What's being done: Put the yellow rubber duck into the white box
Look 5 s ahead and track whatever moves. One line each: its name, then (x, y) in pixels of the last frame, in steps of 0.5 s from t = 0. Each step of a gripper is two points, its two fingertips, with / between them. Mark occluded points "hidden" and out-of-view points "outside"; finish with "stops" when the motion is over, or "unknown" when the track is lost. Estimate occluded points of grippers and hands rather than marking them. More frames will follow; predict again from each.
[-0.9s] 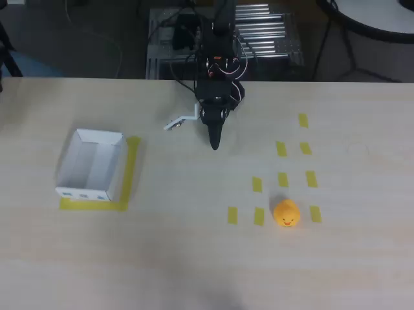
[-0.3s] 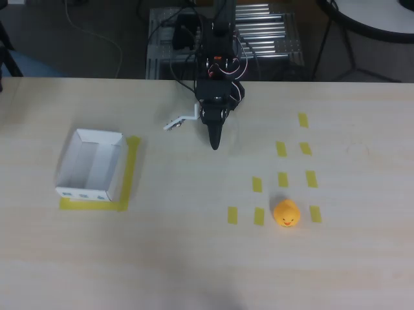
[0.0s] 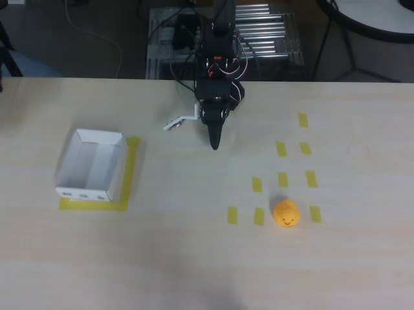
yellow rubber duck: (287, 213) (287, 213) (287, 213) (287, 213) (287, 213) (287, 213) (287, 213) (287, 213) (287, 213) (285, 212) (266, 198)
gripper: (216, 149)/(216, 149) (216, 149)/(216, 149) (216, 149)/(216, 149) (216, 149)/(216, 149) (216, 149)/(216, 149) (214, 151)/(214, 151) (218, 155)/(226, 164) (245, 174)/(275, 203) (269, 197)/(299, 228) (275, 201)/(307, 230) (277, 208)/(285, 215)

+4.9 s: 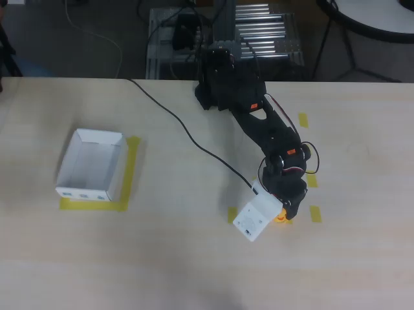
yellow rubber duck: (280, 209) (211, 152) (129, 118) (69, 129) (76, 150) (92, 159) (92, 169) stops
gripper: (277, 208)/(286, 217) (267, 205)/(271, 210) (109, 97)/(105, 94) (64, 138)/(57, 138) (79, 151)/(74, 154) (93, 159)/(89, 163) (90, 160)/(80, 169) (86, 162)/(74, 172) (125, 109)/(125, 109) (216, 154)/(216, 154) (216, 153)/(216, 153)

